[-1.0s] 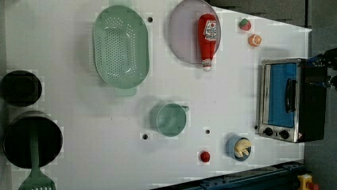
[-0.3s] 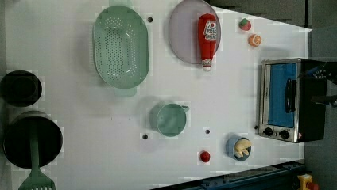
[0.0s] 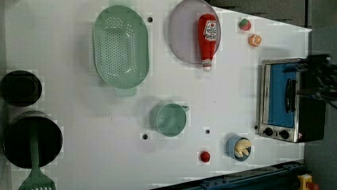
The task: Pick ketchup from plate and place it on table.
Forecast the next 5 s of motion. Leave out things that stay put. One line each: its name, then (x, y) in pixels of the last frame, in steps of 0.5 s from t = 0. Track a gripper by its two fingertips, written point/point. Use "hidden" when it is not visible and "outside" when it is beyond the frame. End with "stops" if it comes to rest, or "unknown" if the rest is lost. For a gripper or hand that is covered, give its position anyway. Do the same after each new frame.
red plush ketchup bottle: (207, 40) (207, 40) (207, 40) (207, 40) (207, 40) (208, 37) (210, 35) (239, 44) (270, 54) (270, 73) (239, 98)
black two-finger robot gripper: (282, 70)/(296, 93) (246, 69)/(262, 86) (230, 59)/(246, 71) (214, 51)/(232, 58) (207, 41)/(225, 46) (201, 36)/(215, 39) (205, 33)/(217, 36) (232, 41)/(244, 44) (262, 50)/(274, 53) (262, 69)/(274, 71) (232, 93)/(243, 96)

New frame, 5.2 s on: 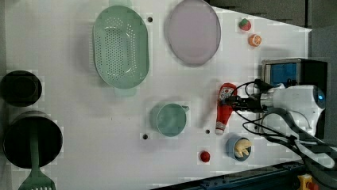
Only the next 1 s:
red plush ketchup bottle: (225, 107) (222, 98) (218, 98)
black two-finger robot gripper: (220, 102)/(231, 105) (216, 93)/(228, 97) (226, 87)/(242, 95)

